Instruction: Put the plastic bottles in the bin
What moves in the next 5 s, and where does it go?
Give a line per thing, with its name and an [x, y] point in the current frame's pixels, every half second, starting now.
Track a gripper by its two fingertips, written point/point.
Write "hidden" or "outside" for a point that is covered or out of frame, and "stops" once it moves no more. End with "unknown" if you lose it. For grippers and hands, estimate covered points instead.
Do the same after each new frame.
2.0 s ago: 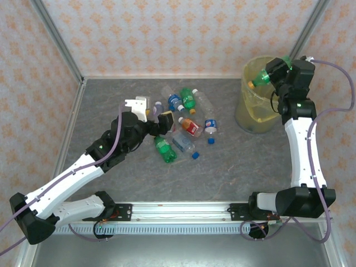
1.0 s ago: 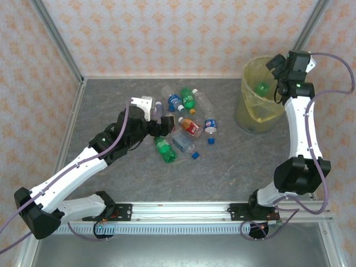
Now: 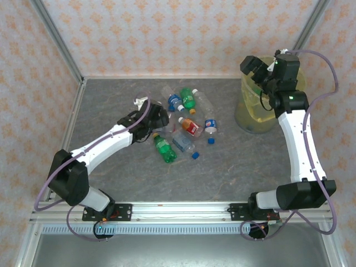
blue-label bottle with white cap: hidden [144, 123] hidden hidden hidden [142, 118] [169, 101] [182, 98] [190, 96] [195, 94] [218, 86]
robot's left gripper: [144, 120]/[162, 115] [134, 126]/[149, 119] [136, 133]/[150, 127] [138, 137]/[151, 132] [140, 138]/[151, 134] [139, 127]/[149, 124] [161, 109]/[172, 109] [181, 101]/[192, 104] [186, 103]/[197, 106] [185, 103]/[198, 107] [173, 101]/[193, 107]
robot's right gripper: [247, 62]/[264, 75] [241, 61]/[258, 72] [241, 61]/[258, 72] [236, 61]/[254, 72] [233, 60]/[250, 70] [225, 59]/[242, 70] [216, 59]/[231, 69] [205, 70]/[212, 74] [188, 74]/[193, 76] [189, 75]/[193, 76] [228, 61]/[231, 64]

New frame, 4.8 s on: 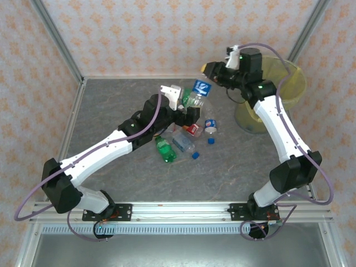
blue-label bottle with white cap: [200, 91] [244, 80] [280, 72] hidden hidden hidden hidden hidden hidden hidden hidden
green bottle with yellow cap: [165, 149] [165, 149] [165, 149] [165, 149] [165, 149] [165, 149] [165, 149] [165, 149] [164, 149] [164, 142] [169, 125]
robot's left gripper: [178, 101]/[198, 107] [169, 103]/[190, 107] [167, 106]/[187, 110] [161, 107]/[181, 111] [160, 107]/[180, 111] [154, 116]/[173, 115] [153, 141]/[167, 134] [157, 154]/[172, 146] [160, 158]/[173, 151] [161, 156]/[170, 152] [164, 136]/[173, 134]
robot's right gripper: [203, 70]/[206, 72] [270, 52]/[273, 56] [305, 52]/[310, 56] [303, 64]/[309, 69] [297, 61]/[311, 71] [282, 55]/[303, 69] [261, 59]/[282, 71] [253, 61]/[273, 72] [252, 61]/[271, 72] [246, 61]/[265, 71] [236, 58]/[251, 68]

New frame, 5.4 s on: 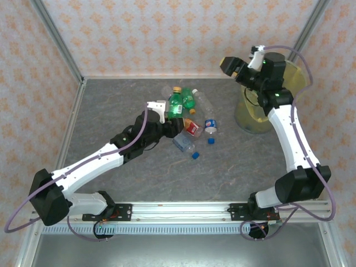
green bottle with yellow cap: [175, 108] [185, 102] [186, 102] [215, 91] [244, 80] [273, 71] [276, 85] [260, 108] stops
robot's left gripper: [172, 118]/[182, 119] [179, 110]/[190, 113] [180, 110]/[190, 113] [175, 107]/[193, 112] [166, 106]/[186, 110] [164, 109]/[184, 113] [163, 109]/[183, 112] [161, 108]/[181, 111] [149, 110]/[167, 106] [146, 124]/[161, 118] [148, 126]/[160, 121]
robot's right gripper: [221, 62]/[231, 68] [188, 78]/[196, 80] [184, 81]/[188, 82] [190, 77]/[193, 78] [254, 49]/[257, 52] [296, 54]/[299, 59] [298, 65]/[304, 71] [287, 62]/[305, 79] [270, 54]/[288, 69] [240, 60]/[259, 70] [239, 63]/[259, 72]

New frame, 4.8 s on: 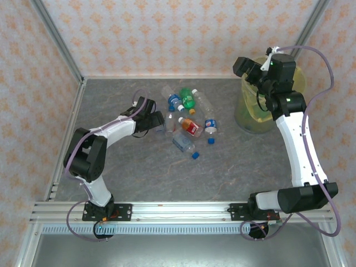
clear bottle with white cap: [157, 118] [156, 117] [155, 115] [154, 114] [151, 113] [159, 102] [181, 95] [192, 96] [196, 95] [200, 92] [229, 81]
robot's left gripper: [147, 124]/[159, 119] [150, 129]/[161, 124] [150, 128]/[162, 123] [148, 119]/[161, 117] [150, 123]/[158, 122] [153, 112]/[161, 111] [177, 105]/[185, 108] [189, 107]/[198, 112] [190, 105]/[199, 110] [187, 103]/[201, 111] [179, 98]/[200, 107]
robot's right gripper: [239, 62]/[259, 71] [239, 64]/[259, 72] [239, 65]/[259, 74] [239, 65]/[259, 74] [239, 66]/[258, 74] [230, 64]/[248, 72] [205, 70]/[223, 73] [198, 72]/[208, 73] [195, 72]/[201, 72] [197, 73]/[201, 73] [242, 55]/[245, 57]

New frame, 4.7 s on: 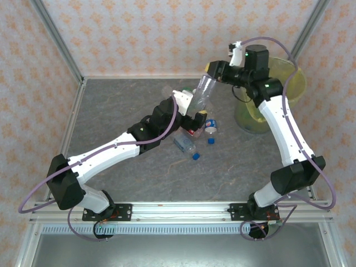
clear bottle with white cap: [203, 91] [246, 74] [272, 69] [273, 81] [266, 90] [265, 93] [265, 93] [265, 93] hidden hidden hidden
clear bottle with blue cap: [185, 145] [185, 145] [185, 145] [185, 145] [185, 145] [185, 145] [185, 145] [185, 145] [185, 145] [187, 144] [186, 136]
robot's left gripper: [184, 100]/[203, 111] [176, 98]/[197, 107] [171, 102]/[192, 111] [169, 101]/[190, 108] [164, 100]/[185, 105] [162, 108]/[183, 109] [168, 128]/[184, 126] [180, 144]/[197, 142] [186, 156]/[202, 152] [186, 155]/[199, 151] [184, 154]/[190, 152]
robot's right gripper: [207, 68]/[210, 69] [267, 50]/[270, 53] [302, 45]/[306, 49] [286, 49]/[298, 58] [274, 44]/[294, 57] [270, 38]/[288, 52] [254, 54]/[270, 66] [246, 67]/[262, 78] [227, 85]/[244, 93] [218, 95]/[234, 101] [215, 100]/[230, 107]

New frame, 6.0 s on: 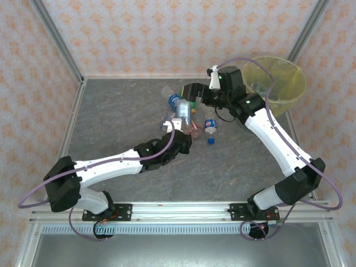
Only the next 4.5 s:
clear bottle with blue cap: [184, 117] [182, 109] [183, 108] [188, 103] [218, 80] [248, 68] [266, 72] [279, 79] [274, 95] hidden
robot's left gripper: [183, 135]/[188, 135] [182, 125]/[187, 126] [182, 124]/[187, 125] [175, 121]/[194, 126] [164, 113]/[182, 116] [162, 113]/[180, 116] [158, 115]/[176, 118] [153, 116]/[171, 118] [151, 119]/[170, 118] [149, 123]/[165, 121]
robot's right gripper: [184, 92]/[202, 96] [176, 97]/[189, 99] [177, 102]/[186, 103] [178, 99]/[187, 100] [215, 68]/[225, 72] [261, 49]/[274, 54] [285, 52]/[297, 57] [282, 55]/[303, 66] [282, 48]/[304, 60] [248, 57]/[270, 66]

